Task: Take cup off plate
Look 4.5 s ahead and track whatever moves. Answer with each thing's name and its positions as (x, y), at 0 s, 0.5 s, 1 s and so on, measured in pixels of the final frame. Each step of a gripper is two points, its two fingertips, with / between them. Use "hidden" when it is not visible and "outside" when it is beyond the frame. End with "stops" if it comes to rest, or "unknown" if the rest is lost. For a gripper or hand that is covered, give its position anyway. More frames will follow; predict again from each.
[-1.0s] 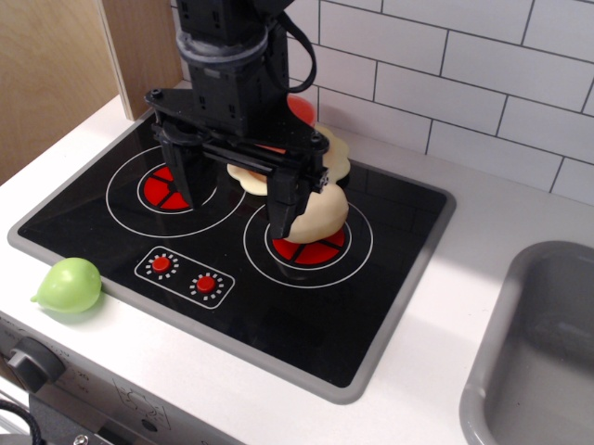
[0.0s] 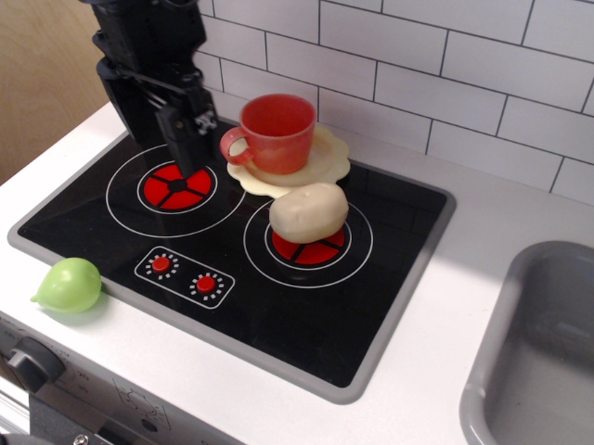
red cup: (272, 134) (272, 134) (272, 134) (273, 133) (274, 128) (252, 92) (212, 127) (180, 178) (183, 202) (187, 204)
black robot gripper: (139, 142)/(187, 176) (152, 129)/(195, 162) (181, 126)/(227, 160) (200, 140)/(237, 170) (215, 150)/(236, 167) (197, 122)/(211, 132) (150, 158)/(164, 168) (112, 209)/(125, 220) (115, 235)/(127, 248) (103, 208)/(136, 248)

